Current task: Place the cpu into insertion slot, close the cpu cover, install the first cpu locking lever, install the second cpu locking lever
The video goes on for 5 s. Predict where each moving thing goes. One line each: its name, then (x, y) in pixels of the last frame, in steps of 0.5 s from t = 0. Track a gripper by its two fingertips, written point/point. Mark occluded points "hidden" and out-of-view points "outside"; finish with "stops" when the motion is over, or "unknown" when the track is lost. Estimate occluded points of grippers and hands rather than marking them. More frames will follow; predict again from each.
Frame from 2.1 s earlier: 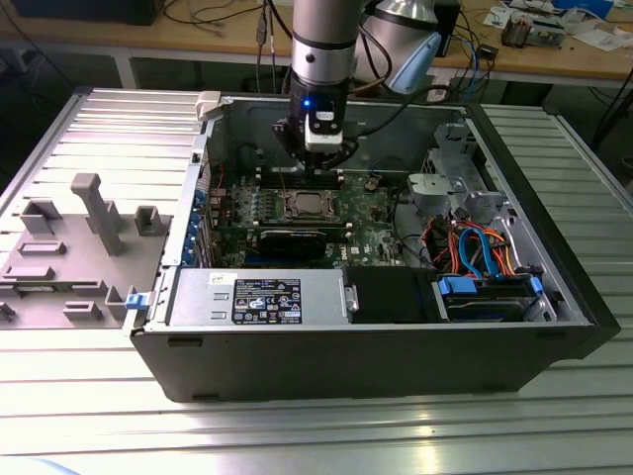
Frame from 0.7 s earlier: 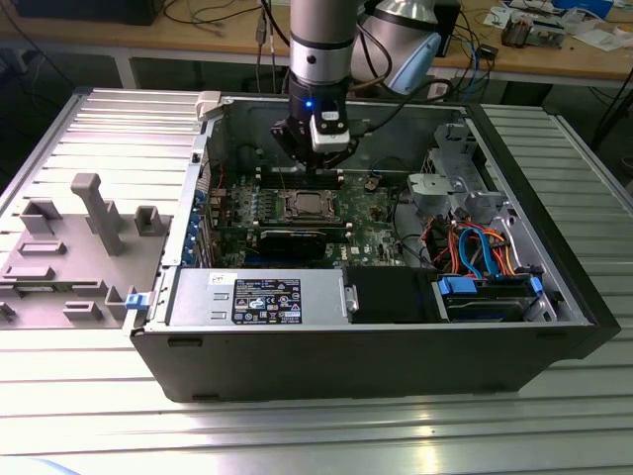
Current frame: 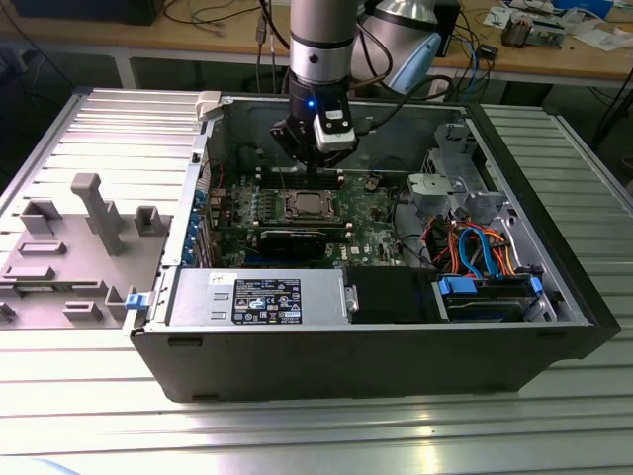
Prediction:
gripper: (312, 182)/(311, 182) (312, 182)/(311, 182) (311, 182)/(310, 182) (307, 182)/(307, 182) (307, 182)/(306, 182) (303, 182)/(303, 182) (297, 182)/(296, 182) (294, 182)/(294, 182) (285, 182)/(285, 182) (277, 181)/(277, 181) (274, 179)/(273, 179)

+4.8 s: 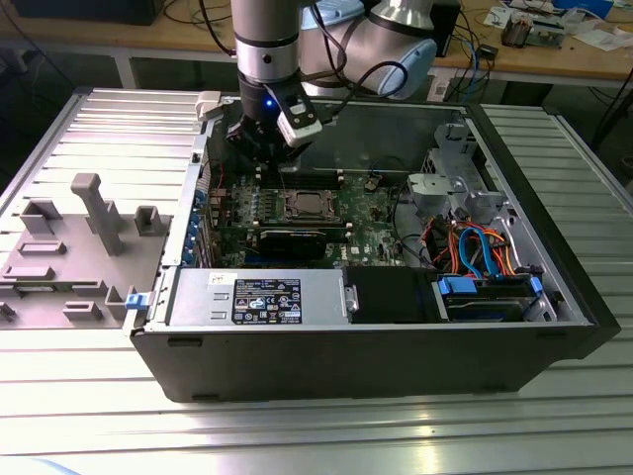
metal CPU locking lever: (283, 182) (283, 182) (283, 182) (283, 182) (288, 183) (294, 183) (299, 184) stops
gripper: (274, 180)/(274, 180) (273, 176)/(273, 176) (271, 174)/(271, 174) (270, 172)/(269, 172) (270, 167)/(270, 167) (276, 167)/(276, 167) (287, 167)/(286, 167) (292, 167)/(292, 167) stops

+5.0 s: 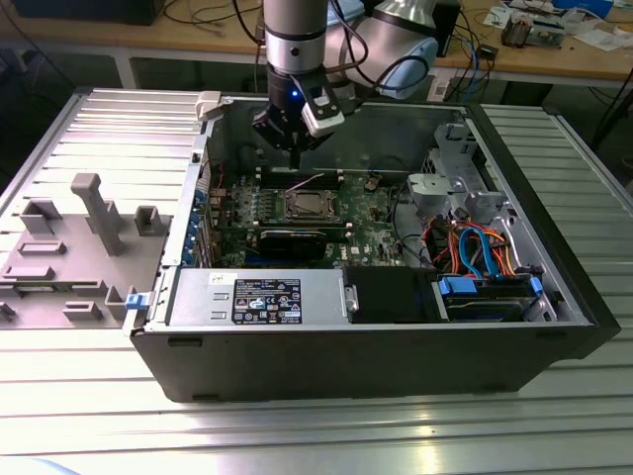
gripper: (295, 166)/(295, 166) (298, 169)/(297, 169) (299, 171)/(298, 171) (300, 173)/(299, 173) (302, 174)/(301, 174) (302, 176)/(301, 176) (303, 177)/(303, 177) (306, 177)/(305, 177) (307, 178)/(307, 178) stops

